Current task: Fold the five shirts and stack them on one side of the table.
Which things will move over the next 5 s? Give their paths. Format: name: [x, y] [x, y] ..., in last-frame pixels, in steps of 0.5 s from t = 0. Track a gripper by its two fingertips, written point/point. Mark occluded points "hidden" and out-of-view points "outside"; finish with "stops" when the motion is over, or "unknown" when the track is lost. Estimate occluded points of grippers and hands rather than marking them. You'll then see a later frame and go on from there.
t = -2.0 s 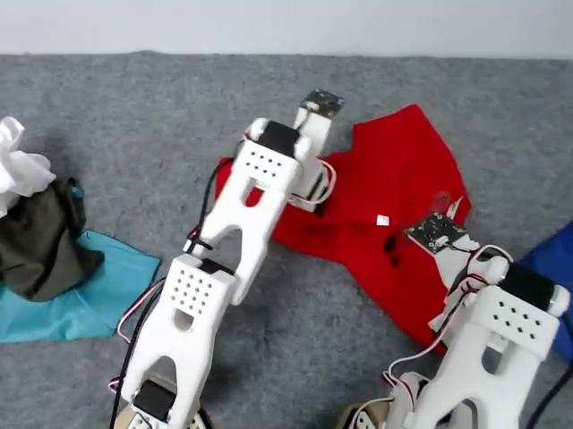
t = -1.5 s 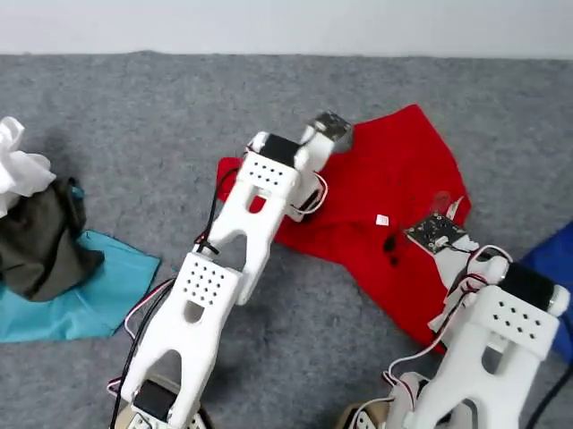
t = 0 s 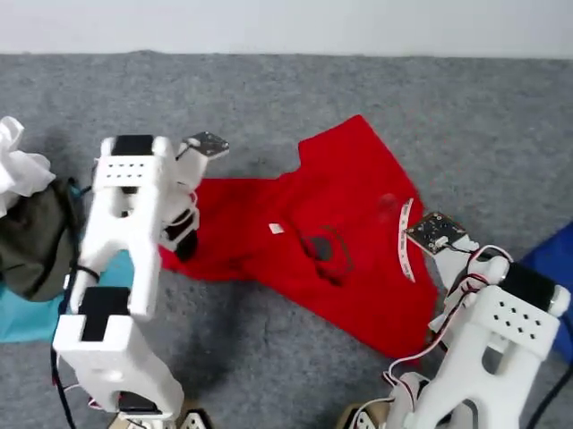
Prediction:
left gripper: [178, 257]/[184, 260] [229, 233]/[248, 237] [279, 209]/[312, 214] [274, 208]/[298, 211] [269, 206]/[284, 209] [263, 205]/[269, 206] [256, 217]/[262, 219] [253, 223]/[260, 224] [253, 223]/[260, 224] [253, 223]/[260, 224] [249, 230]/[256, 232]
right gripper: [440, 349]/[455, 334] [440, 349]/[455, 334] [440, 349]/[455, 334] [437, 349]/[452, 335] [434, 350]/[449, 335] [431, 350]/[447, 335] [404, 334]/[422, 315] [388, 323]/[411, 295] [390, 324]/[411, 298] [396, 331]/[405, 321] [397, 326]/[404, 318]

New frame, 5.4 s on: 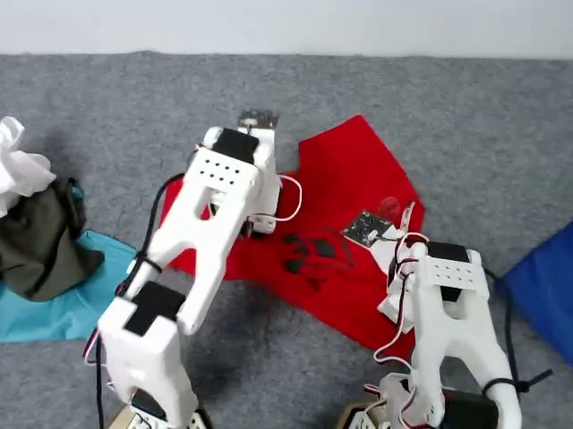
red shirt: [318, 236] [310, 218] [303, 199] [297, 186] [298, 189] [299, 208] [293, 219] [281, 213] [276, 210] stops
left gripper: [246, 236]/[253, 238] [215, 213]/[223, 212] [184, 190]/[193, 187] [163, 166]/[172, 162] [166, 160]/[175, 156] [188, 199]/[196, 198] [195, 216]/[201, 217] [194, 174]/[207, 174] [146, 159]/[167, 156] [105, 176]/[131, 168] [102, 212]/[130, 204]
right gripper: [397, 322]/[404, 315] [412, 270]/[418, 263] [426, 219]/[431, 211] [440, 181]/[445, 173] [437, 170]/[442, 162] [406, 178]/[412, 171] [375, 173]/[381, 166] [372, 154]/[381, 146] [385, 167]/[398, 154] [383, 224]/[402, 204] [358, 266]/[378, 247]

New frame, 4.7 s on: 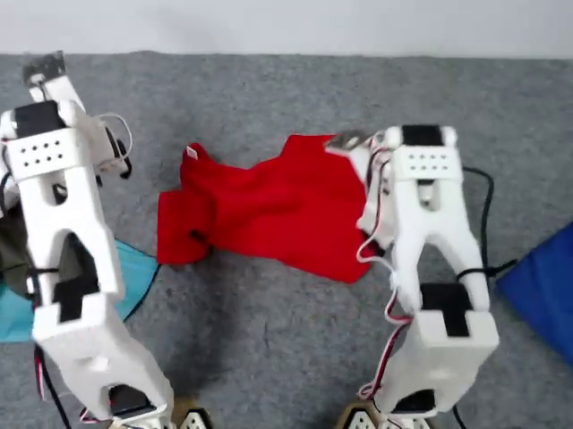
red shirt: [276, 210] [276, 210] [276, 211] [276, 209] [283, 207] [288, 208] [288, 208] [288, 208] [305, 216] [338, 226] [345, 229]
left gripper: [98, 186]/[126, 177] [103, 221]/[131, 213] [103, 222]/[131, 214] [106, 230]/[134, 223] [110, 241]/[138, 234] [112, 247]/[140, 240] [112, 247]/[140, 240] [112, 247]/[140, 240] [117, 264]/[145, 256] [117, 264]/[145, 256] [150, 207]/[182, 205]
right gripper: [376, 252]/[397, 231] [352, 273]/[370, 256] [353, 278]/[364, 268] [365, 262]/[373, 255] [384, 253]/[391, 247] [384, 253]/[395, 241] [364, 256]/[384, 235] [371, 254]/[389, 236] [419, 257]/[436, 244] [461, 268]/[476, 256] [455, 281]/[474, 264]

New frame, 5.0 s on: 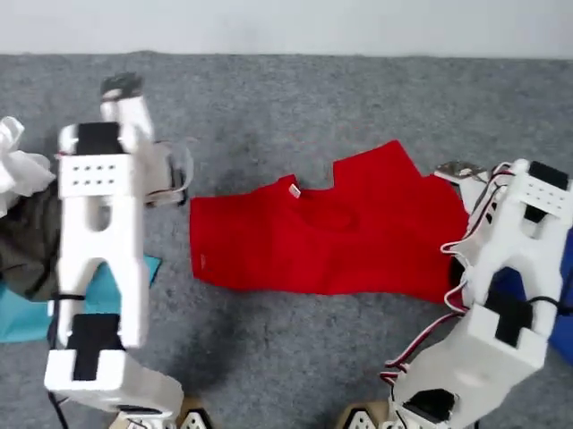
red shirt: [345, 229] [346, 230] [346, 231] [346, 231] [343, 231] [337, 232] [330, 233] [329, 233] [329, 233] [321, 232] [312, 230]
left gripper: [150, 207]/[182, 205] [218, 189]/[247, 192] [271, 198]/[301, 203] [286, 211]/[295, 213] [281, 203]/[289, 205] [260, 203]/[276, 206] [234, 204]/[261, 208] [191, 206]/[221, 203] [199, 212]/[220, 213] [189, 211]/[198, 212] [175, 208]/[187, 207]
right gripper: [455, 281]/[474, 264] [467, 270]/[486, 252] [465, 269]/[483, 251] [461, 266]/[480, 248] [459, 266]/[478, 248] [451, 264]/[469, 246] [441, 262]/[459, 244] stops

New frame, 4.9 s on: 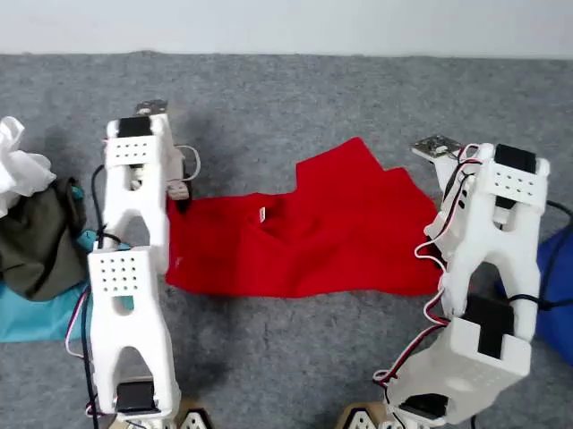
left gripper: [178, 212]/[184, 212] [168, 187]/[202, 184] [192, 189]/[228, 190] [223, 215]/[256, 227] [229, 215]/[256, 228] [246, 209]/[275, 221] [226, 201]/[258, 213] [236, 209]/[263, 220] [245, 218]/[267, 226] [248, 227]/[257, 230] [246, 211]/[254, 214]

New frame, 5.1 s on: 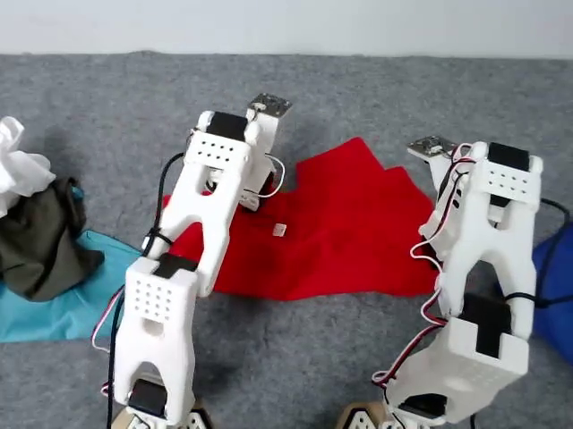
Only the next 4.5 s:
red shirt: [312, 230] [295, 227] [288, 227] stops
left gripper: [246, 208]/[253, 211] [171, 219]/[178, 219] [152, 230]/[167, 227] [130, 200]/[165, 199] [81, 220]/[117, 206] [89, 254]/[124, 236] [92, 267]/[127, 248] [92, 268]/[127, 248] [94, 271]/[129, 252] [97, 278]/[133, 263]
right gripper: [435, 263]/[454, 244] [435, 263]/[454, 244] [435, 263]/[454, 244] [417, 259]/[437, 240] [372, 210]/[392, 190] [359, 189]/[379, 170] [354, 182]/[373, 163] [356, 182]/[372, 165] [358, 186]/[369, 175] [362, 186]/[370, 178]

